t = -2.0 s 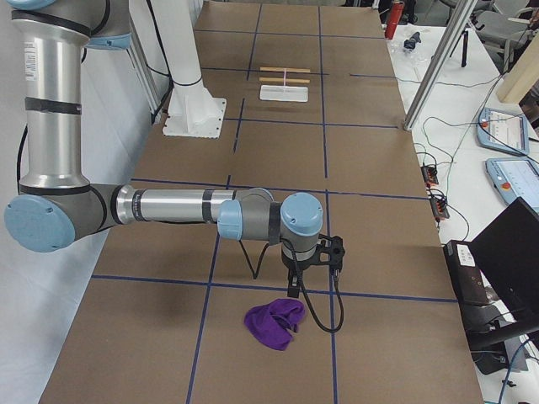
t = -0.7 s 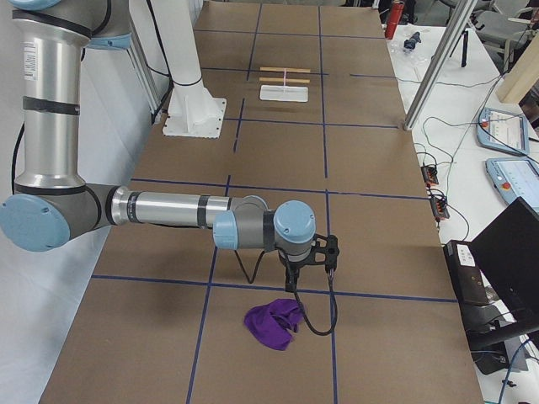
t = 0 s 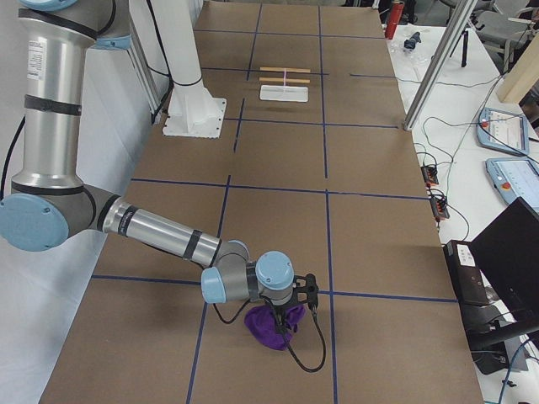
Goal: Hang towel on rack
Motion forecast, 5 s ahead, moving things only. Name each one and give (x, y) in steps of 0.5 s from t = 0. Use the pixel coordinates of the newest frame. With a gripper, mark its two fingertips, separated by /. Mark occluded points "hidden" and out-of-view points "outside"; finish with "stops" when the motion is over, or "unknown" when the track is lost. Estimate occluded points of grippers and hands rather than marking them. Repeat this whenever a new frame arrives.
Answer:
purple towel: (274, 322) (273, 324) (275, 321) (281, 316) (297, 292) (331, 237) (365, 182) (362, 128) (348, 102) (334, 87) (320, 72)
robot's left gripper: outside outside outside outside outside outside outside outside outside (331, 13)/(336, 5) (325, 30)/(334, 19)
robot's right gripper: (279, 295)/(280, 325) (269, 307)/(271, 336) (266, 310)/(268, 338) (269, 319)/(270, 325) (289, 294)/(290, 298) (329, 240)/(331, 243) (359, 182)/(361, 185) (356, 123)/(357, 126) (334, 90)/(335, 93) (318, 72)/(319, 74) (307, 66)/(308, 69)

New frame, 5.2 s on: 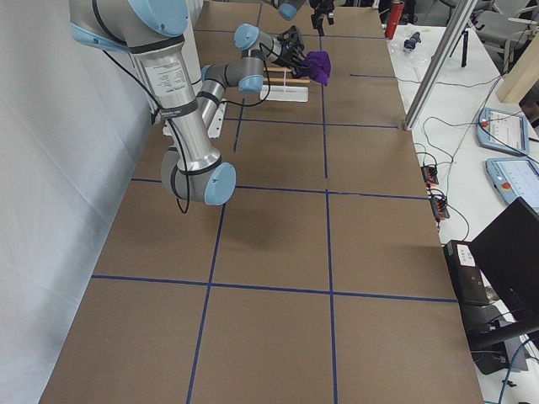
purple towel: (315, 66) (308, 63) (301, 60) (300, 60) (301, 60) (302, 62) (306, 68) (310, 73) (310, 75) (309, 76) (298, 75)
robot's left gripper: (322, 36)/(331, 26) (315, 51)/(324, 41) (311, 58)/(319, 49) (307, 62)/(314, 53) (306, 62)/(313, 54) (309, 60)/(310, 59) (309, 58)/(309, 58) (309, 58)/(309, 58) (309, 58)/(309, 58) (310, 54)/(310, 54) (304, 54)/(304, 53)
robot's right gripper: (305, 66)/(306, 68) (297, 61)/(298, 64) (291, 59)/(292, 62) (290, 59)/(291, 61) (290, 59)/(291, 61) (290, 58)/(291, 60) (290, 57)/(291, 59) (285, 48)/(291, 61) (282, 46)/(290, 65) (280, 63)/(289, 82) (288, 101)/(297, 121)

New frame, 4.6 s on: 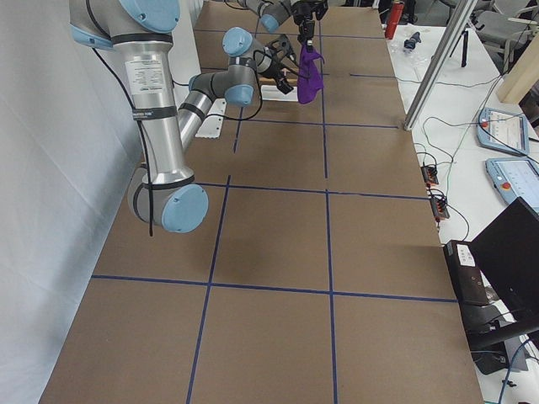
purple towel: (309, 76) (295, 75) (290, 80) (287, 75) (285, 71) (285, 71) (285, 76) (285, 83) stops
robot's left gripper: (310, 53)/(310, 53) (303, 53)/(303, 53) (294, 56)/(294, 55) (289, 48)/(289, 48) (292, 45)/(293, 45) (295, 42)/(295, 42) (296, 47)/(297, 49) (295, 40)/(298, 51) (303, 27)/(303, 40) (317, 9)/(314, 23) outside/(321, 4)
robot's right gripper: (282, 69)/(291, 88) (289, 113)/(298, 133) (283, 180)/(294, 201) (279, 216)/(290, 238) (280, 210)/(290, 234) (284, 210)/(293, 235) (286, 212)/(296, 237) (287, 215)/(297, 239) (286, 220)/(296, 244) stops

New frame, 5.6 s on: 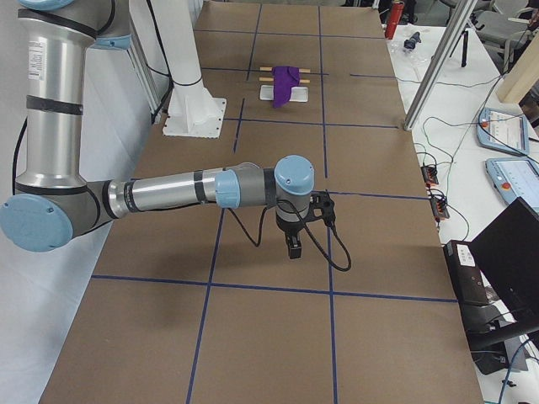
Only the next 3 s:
robot's right gripper: (286, 226)/(292, 253) (286, 230)/(291, 258) (286, 237)/(289, 267) (292, 247)/(292, 278) (298, 245)/(297, 276) stops

